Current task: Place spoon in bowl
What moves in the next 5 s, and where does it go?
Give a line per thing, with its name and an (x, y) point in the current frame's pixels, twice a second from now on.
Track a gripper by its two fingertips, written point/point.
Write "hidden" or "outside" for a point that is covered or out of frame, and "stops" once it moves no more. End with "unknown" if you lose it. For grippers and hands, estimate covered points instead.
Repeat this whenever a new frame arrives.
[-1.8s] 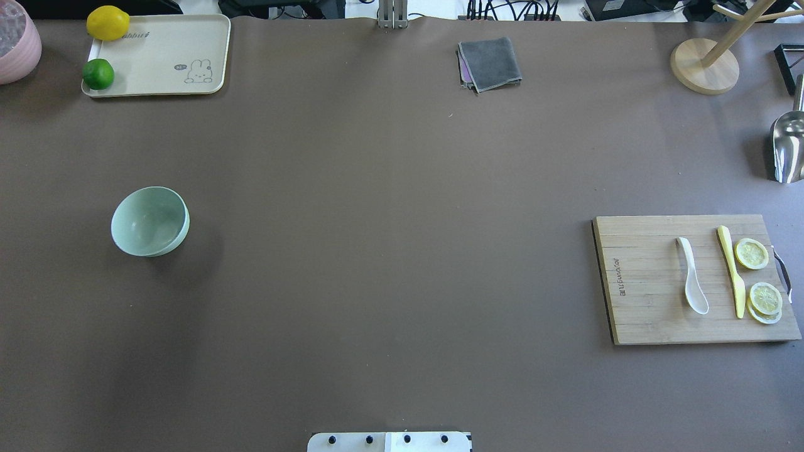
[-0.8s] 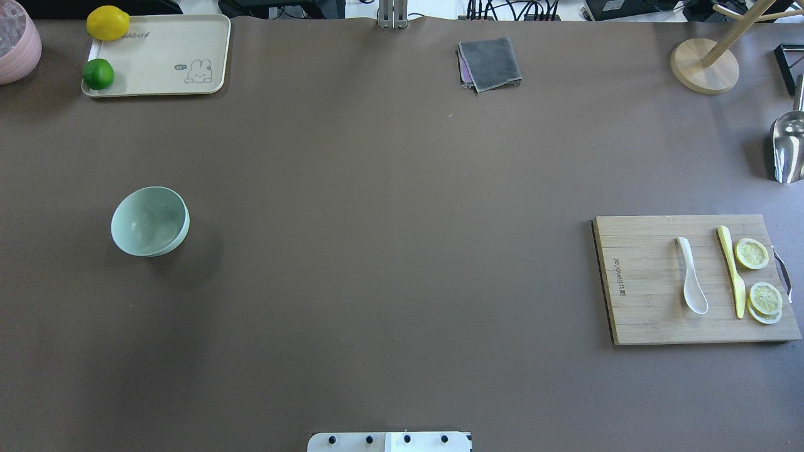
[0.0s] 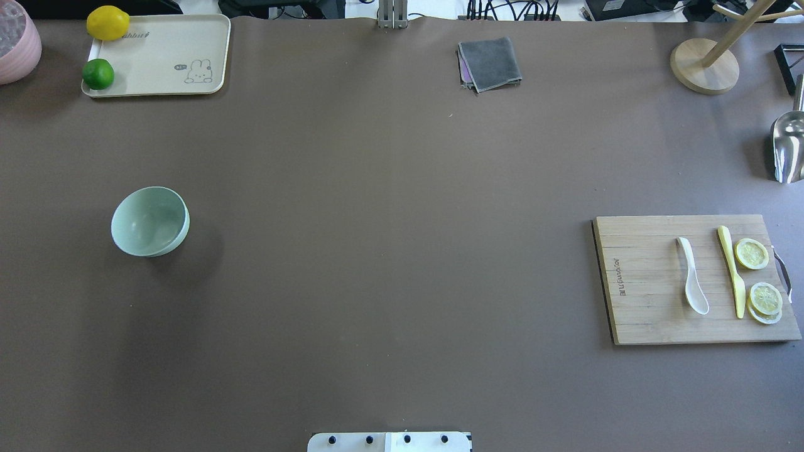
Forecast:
light green bowl: (149, 221) (149, 221) (149, 221) (149, 221) (149, 221) (149, 221) (149, 221) (151, 221) (171, 215) (200, 204) (279, 214)
robot's left gripper: outside outside outside outside outside outside/(27, 170) (65, 196)/(97, 201) (106, 214)/(133, 219) (142, 214)/(144, 215) (203, 200)/(204, 200) (305, 204)/(307, 204)
robot's right gripper: outside (792, 150)/outside (722, 189)/(771, 185) (684, 225)/(729, 225) (674, 234)/(718, 234) (671, 223)/(717, 223) (682, 216)/(729, 215) stops

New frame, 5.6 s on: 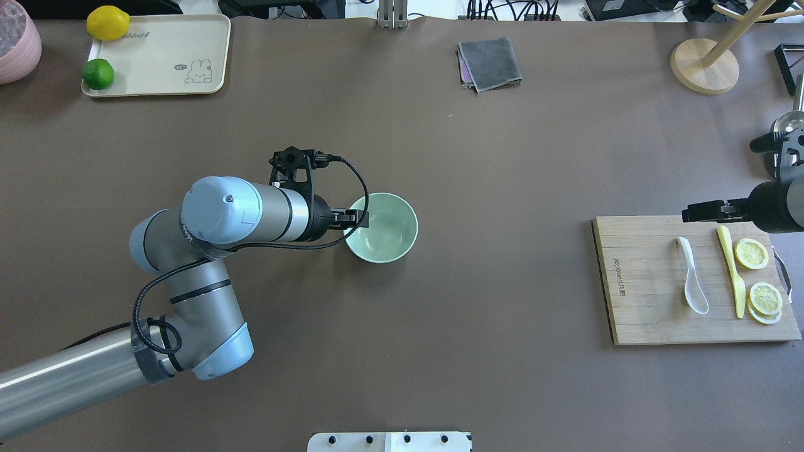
white ceramic spoon: (693, 279) (693, 279) (693, 279) (693, 279) (693, 279) (650, 263) (600, 245) (538, 234) (457, 233) (377, 231) (384, 224)
robot's left gripper: (334, 221)/(357, 221) (263, 190)/(303, 191) (123, 179)/(160, 192) (80, 174)/(117, 189) (82, 171)/(118, 187) (86, 170)/(122, 185) (91, 167)/(127, 182) stops
robot's right gripper: (684, 216)/(731, 215) (683, 218)/(730, 218) (675, 232)/(721, 230) (670, 249)/(710, 247) (674, 251)/(699, 252) (677, 248)/(686, 249) (621, 217)/(630, 218) (535, 199)/(543, 202) (446, 206)/(454, 211) (401, 200)/(408, 206) (392, 190)/(412, 205)

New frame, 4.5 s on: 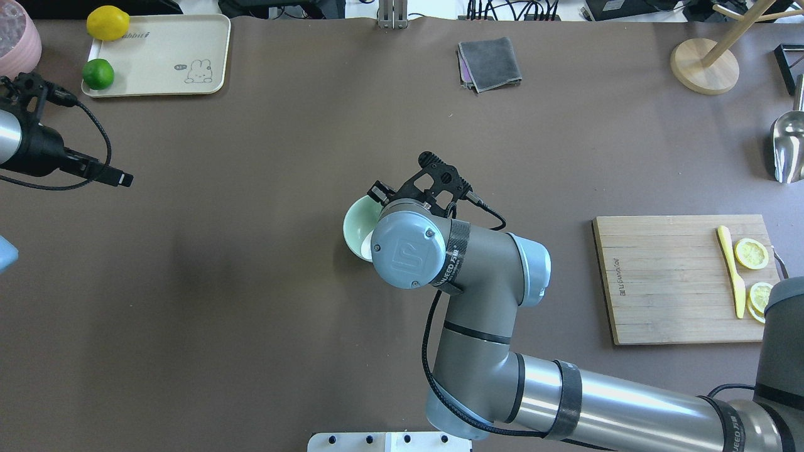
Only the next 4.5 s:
white ceramic spoon: (373, 231) (385, 224) (392, 220) stops
robot's left gripper: (93, 167)/(129, 182) (93, 167)/(129, 182) (81, 162)/(117, 176) outside outside outside outside outside stops
robot's right gripper: (400, 200)/(408, 206) (391, 189)/(414, 205) (420, 176)/(468, 195) (577, 157)/(632, 159) (803, 153)/outside outside outside outside outside outside

